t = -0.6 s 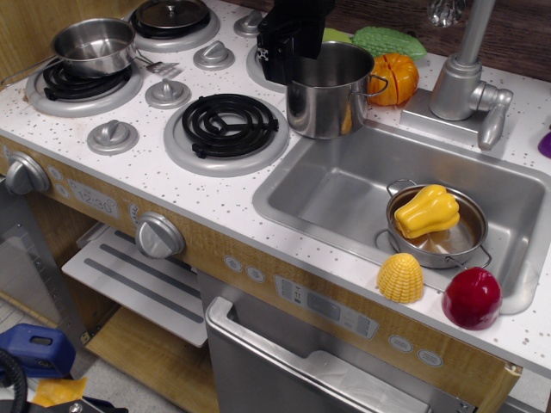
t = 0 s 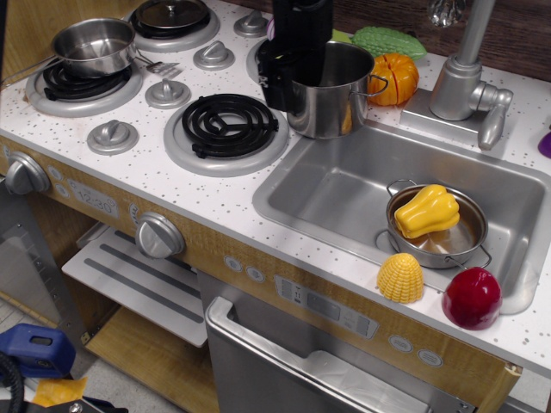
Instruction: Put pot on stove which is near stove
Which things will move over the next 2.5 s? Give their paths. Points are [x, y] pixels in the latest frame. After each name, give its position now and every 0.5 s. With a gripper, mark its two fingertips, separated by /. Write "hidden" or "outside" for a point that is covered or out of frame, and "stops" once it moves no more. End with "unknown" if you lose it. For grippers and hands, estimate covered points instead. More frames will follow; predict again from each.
tall steel pot: [329, 89] [328, 88] [322, 83] [304, 81] [270, 87] [243, 93]
black robot gripper: [286, 110]/[313, 85] [290, 111]/[308, 91] [296, 105]/[302, 97] [278, 94]/[285, 87] [246, 105]/[252, 97] [220, 114]/[226, 105]

